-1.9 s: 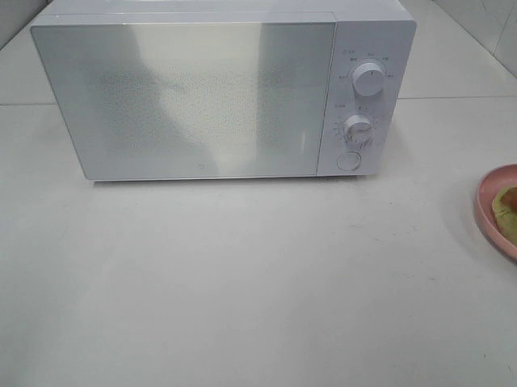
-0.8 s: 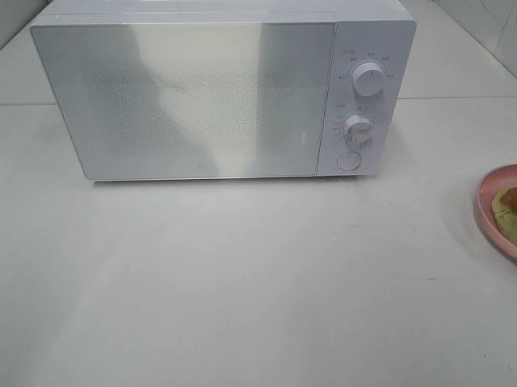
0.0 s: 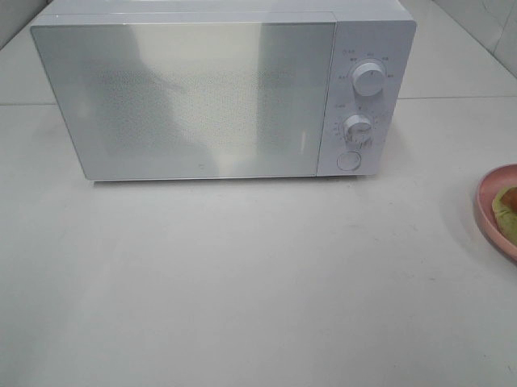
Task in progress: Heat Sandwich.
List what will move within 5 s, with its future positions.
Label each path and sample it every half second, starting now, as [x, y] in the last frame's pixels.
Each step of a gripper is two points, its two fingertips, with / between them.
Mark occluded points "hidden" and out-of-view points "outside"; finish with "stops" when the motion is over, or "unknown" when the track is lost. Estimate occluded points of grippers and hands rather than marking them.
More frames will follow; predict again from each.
black robot gripper: outside outside outside [486, 52]/[515, 52] [451, 97]/[513, 95] [400, 138]/[468, 134] [364, 173]/[434, 168] [367, 171]/[435, 173] [386, 157]/[418, 184] [389, 175]/[388, 212] [381, 198]/[381, 203]

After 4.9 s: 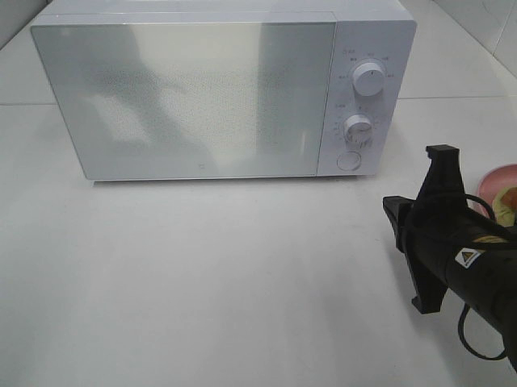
white microwave door: [192, 100] [192, 100] [192, 100] [192, 101] [192, 103] [192, 105] [158, 157] [123, 177] stops
black robot gripper: [385, 199]/[385, 205] [362, 192]/[362, 198] [358, 171]/[358, 176] [354, 161]/[354, 167] [349, 159]/[349, 165] [343, 157]/[343, 163] [343, 157]/[343, 163] [343, 157]/[343, 163] [350, 157]/[350, 163] [364, 177]/[364, 182] [389, 188]/[383, 220]

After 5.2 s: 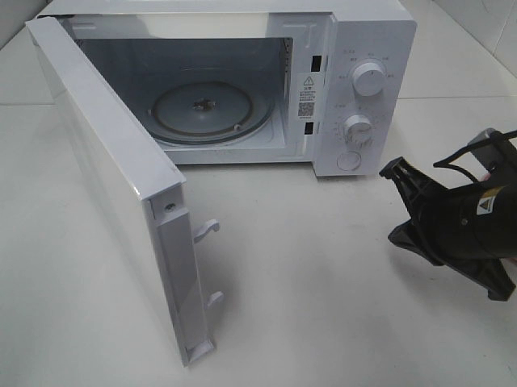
black robot gripper: [400, 187]/[390, 237] [427, 305]/[481, 282] [490, 273]/[515, 242] [487, 247]/[515, 222] [470, 234]/[514, 211] [461, 237]/[509, 215] [467, 244]/[508, 224] [490, 243]/[500, 232] [495, 244]/[505, 234] [513, 234]/[515, 225] [515, 238]/[515, 228]

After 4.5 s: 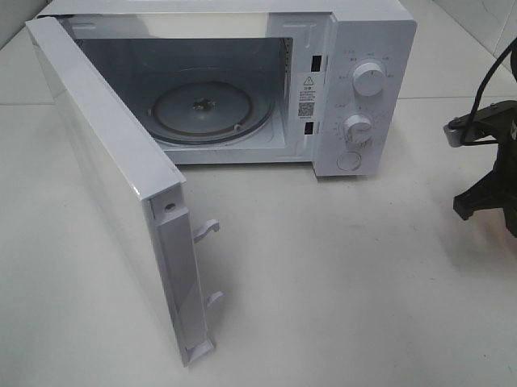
pink plate with sandwich: hidden hidden [515, 206] [510, 215] [468, 227] [421, 225] [368, 221] [343, 207] [328, 206] [301, 191] [251, 176]
black robot gripper: [514, 235]/[515, 226] [515, 238]/[515, 228] [515, 242]/[515, 230] [515, 248]/[515, 234] [497, 251]/[499, 235] [463, 243]/[466, 225] [417, 221]/[406, 187] [395, 199]/[384, 170] [386, 192]/[374, 167] [352, 176]/[343, 151] [296, 160]/[285, 135]

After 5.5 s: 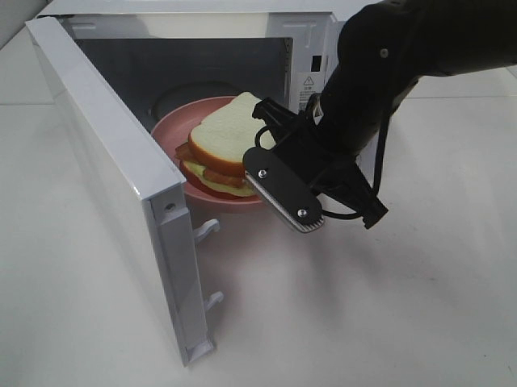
pink plate with sandwich: [225, 152] [212, 144] [204, 135] [203, 127] [210, 118] [207, 107] [212, 98] [210, 102] stops
black robot gripper: [265, 135]/[255, 112] [246, 126]/[236, 103] [233, 118]/[224, 97] [227, 108]/[218, 87] [229, 99]/[222, 81] [223, 91]/[218, 75] [228, 95]/[226, 70] [231, 117]/[229, 67] [238, 138]/[235, 57] [254, 164]/[254, 49] [283, 182]/[299, 46]

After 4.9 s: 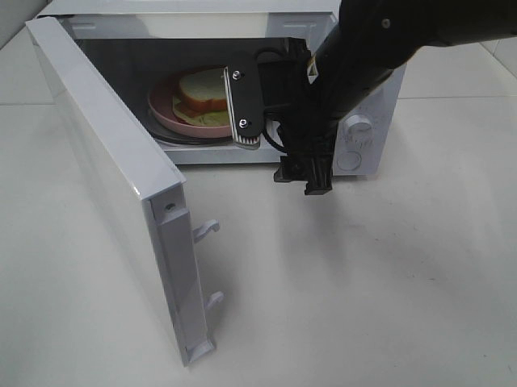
black robot gripper: [276, 177]/[288, 44] [311, 202]/[344, 55] [357, 231]/[420, 81] [440, 267]/[515, 109] outside outside outside outside outside outside outside

